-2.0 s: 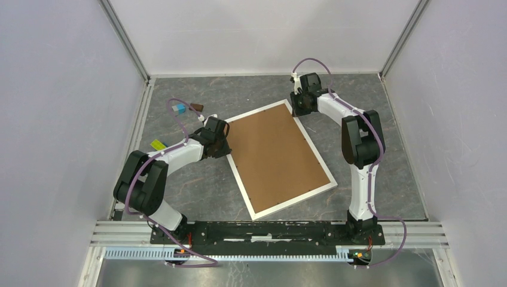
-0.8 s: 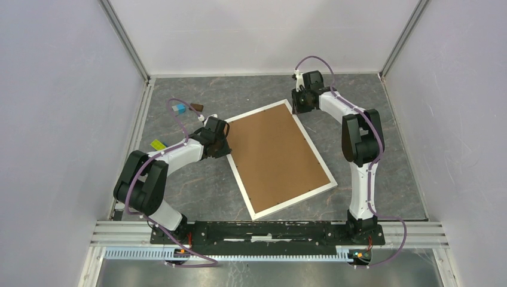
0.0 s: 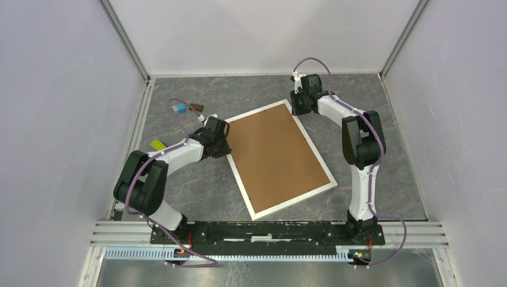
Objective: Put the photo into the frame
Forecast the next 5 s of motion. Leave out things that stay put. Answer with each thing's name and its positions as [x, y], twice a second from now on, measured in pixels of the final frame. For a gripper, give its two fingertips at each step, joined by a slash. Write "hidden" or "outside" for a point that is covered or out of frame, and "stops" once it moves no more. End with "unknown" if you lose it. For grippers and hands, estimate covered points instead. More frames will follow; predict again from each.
robot's right gripper: [293, 113]/[296, 112] [292, 113]/[295, 111] [291, 114]/[294, 112] [293, 114]/[297, 113] [295, 113]/[297, 112] [294, 113]/[296, 113] [293, 113]/[295, 113] [293, 113]/[295, 113] [288, 113]/[291, 112] [285, 111]/[293, 108] [293, 105]/[305, 99]

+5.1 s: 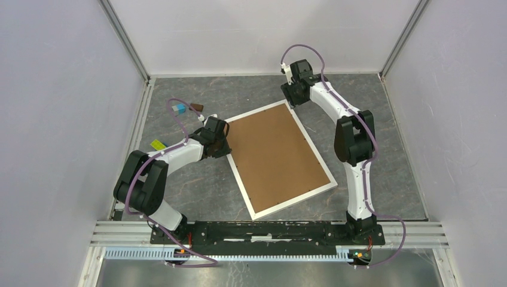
robot's right gripper: [293, 105]/[305, 100] [294, 113]/[305, 107] [294, 113]/[306, 107] [293, 112]/[304, 107] [293, 113]/[304, 107] [292, 113]/[303, 108] [292, 114]/[303, 108] [291, 115]/[301, 109] [289, 116]/[300, 109] [277, 119]/[288, 110] [284, 119]/[299, 110]

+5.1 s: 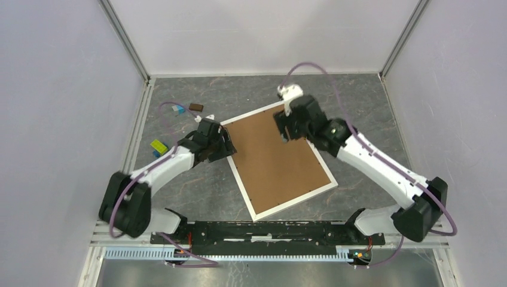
robot's left gripper: [222, 155]/[235, 151] [188, 156]/[207, 145] [187, 164]/[206, 153] [193, 168]/[211, 157] [218, 162]/[232, 150] [222, 166]/[235, 153] [216, 172]/[230, 158] [222, 170]/[234, 157] [234, 167]/[242, 154] [233, 166]/[242, 154] [221, 170]/[233, 156]
robot's right gripper: [280, 130]/[296, 122] [242, 192]/[256, 184] [237, 191]/[246, 186] [241, 189]/[244, 187] [249, 178]/[249, 178] [246, 178]/[256, 174] [245, 180]/[254, 176] [249, 177]/[251, 176] [250, 176]/[250, 176] [247, 174]/[257, 169] [251, 194]/[262, 186]

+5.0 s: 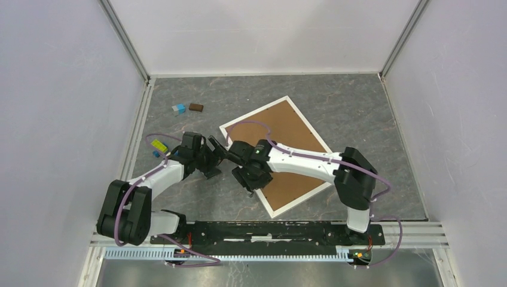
white picture frame with photo: [280, 151] [280, 151] [280, 151] [280, 151] [280, 149] [280, 147] [280, 142] [278, 136] [272, 132] [266, 129] [262, 121]
robot's left gripper: [221, 170]/[233, 156] [211, 172]/[224, 158] [208, 173]/[222, 160] [211, 175]/[224, 161] [224, 170]/[235, 157] [234, 169]/[241, 157] [250, 161]/[251, 157] [247, 142]/[249, 138] [239, 132]/[242, 128] [235, 128]/[238, 123] [234, 122]/[238, 114]
robot's right gripper: [251, 194]/[262, 186] [254, 193]/[262, 187] [256, 192]/[263, 189] [258, 192]/[262, 190] [258, 191]/[261, 190] [257, 185]/[260, 184] [260, 183]/[263, 181] [273, 178]/[286, 156] [276, 186]/[286, 163] [274, 174]/[284, 161] [277, 161]/[281, 156]

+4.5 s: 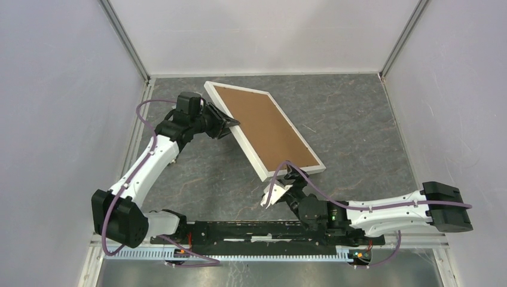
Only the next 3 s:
white picture frame with photo: [265, 129] [261, 121] [286, 95] [342, 101] [342, 111] [341, 121] [340, 128]
robot's left gripper: [235, 127]/[238, 122] [232, 121]/[239, 108] [214, 97]/[228, 88] [215, 123]/[230, 117] [213, 134]/[229, 131] [197, 116]/[215, 116] [156, 97]/[178, 98]
robot's right gripper: [274, 172]/[285, 160] [278, 158]/[283, 153] [313, 120]/[320, 118] [375, 131]/[380, 135] [375, 154]/[392, 168] [340, 108]/[366, 109] [379, 91]/[417, 85]

